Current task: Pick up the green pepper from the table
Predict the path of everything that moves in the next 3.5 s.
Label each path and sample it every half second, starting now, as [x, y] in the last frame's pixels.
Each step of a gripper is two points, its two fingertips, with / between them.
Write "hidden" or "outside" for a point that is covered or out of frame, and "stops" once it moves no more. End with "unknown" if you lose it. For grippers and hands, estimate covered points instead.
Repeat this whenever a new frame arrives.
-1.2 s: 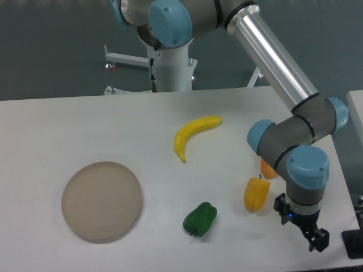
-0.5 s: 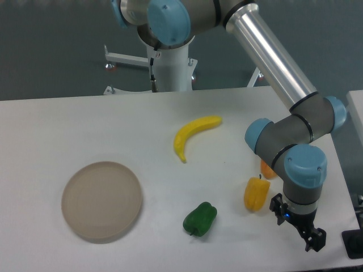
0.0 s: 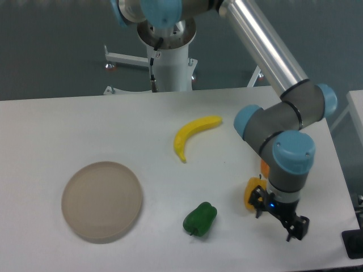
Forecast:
green pepper: [200, 219] [200, 219] [200, 219] [200, 219] [200, 219] [200, 221] [219, 213] [247, 197]
gripper: [291, 238]/[263, 217] [251, 223]/[220, 207] [227, 216]/[199, 200] [219, 221]/[191, 205] [214, 224]/[190, 211] [209, 223]/[195, 215] [223, 220]/[209, 212] [260, 197]/[247, 188]

